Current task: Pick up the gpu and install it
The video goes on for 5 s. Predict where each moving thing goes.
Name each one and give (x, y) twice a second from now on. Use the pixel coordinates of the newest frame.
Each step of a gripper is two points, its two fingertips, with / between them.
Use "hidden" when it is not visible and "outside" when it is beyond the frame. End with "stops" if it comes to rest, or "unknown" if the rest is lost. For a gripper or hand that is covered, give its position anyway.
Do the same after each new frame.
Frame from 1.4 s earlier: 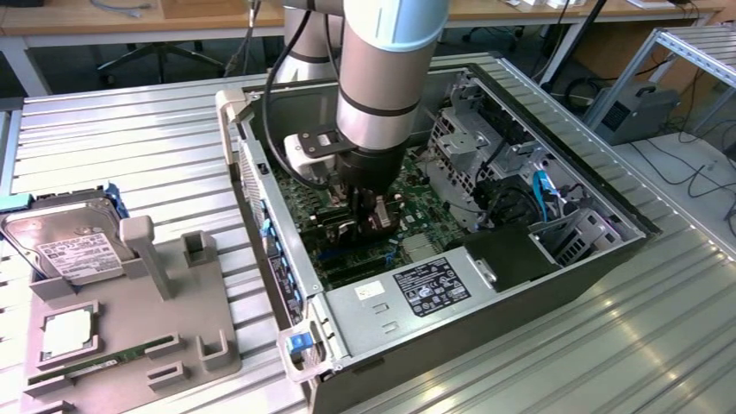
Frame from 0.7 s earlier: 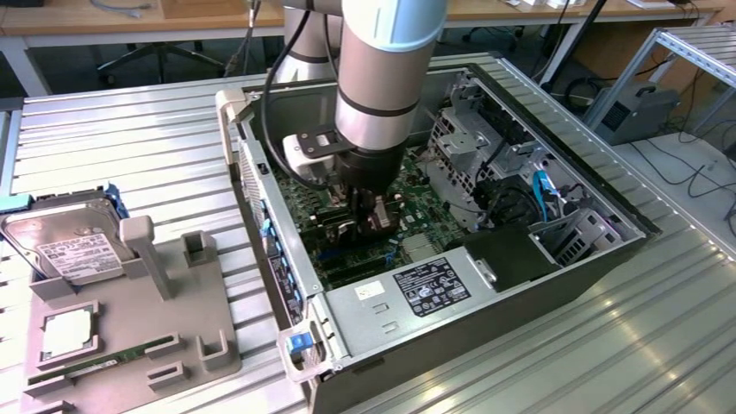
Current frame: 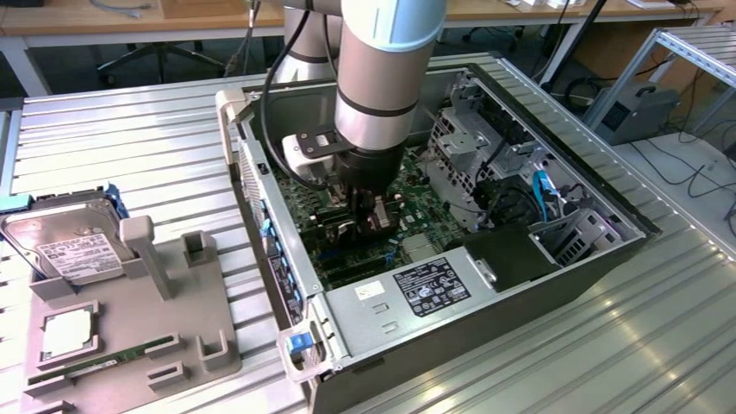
black robot gripper: (355, 233)/(354, 229) (356, 238)/(353, 226) (357, 240)/(352, 223) (357, 238)/(353, 221) (358, 236)/(353, 219) (358, 234)/(354, 217) (360, 230)/(355, 214) (362, 220)/(357, 204) (364, 213)/(359, 197) stops

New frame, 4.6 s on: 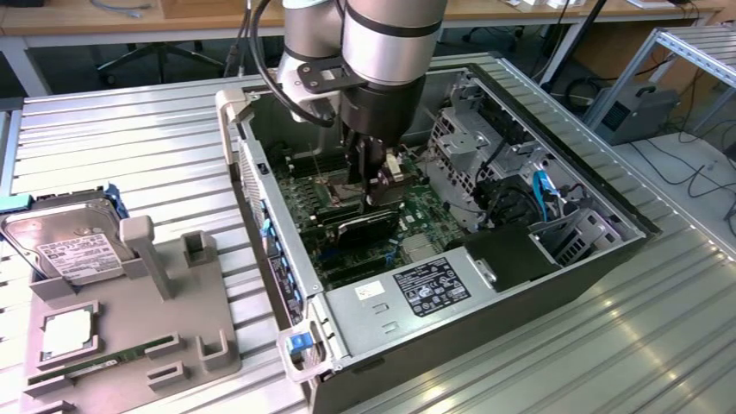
black robot gripper: (365, 212)/(360, 195) (363, 210)/(359, 197) (361, 208)/(358, 198) (359, 207)/(357, 199) (357, 205)/(356, 200) (356, 206)/(355, 202) (355, 208)/(354, 204) (354, 211)/(353, 207) stops

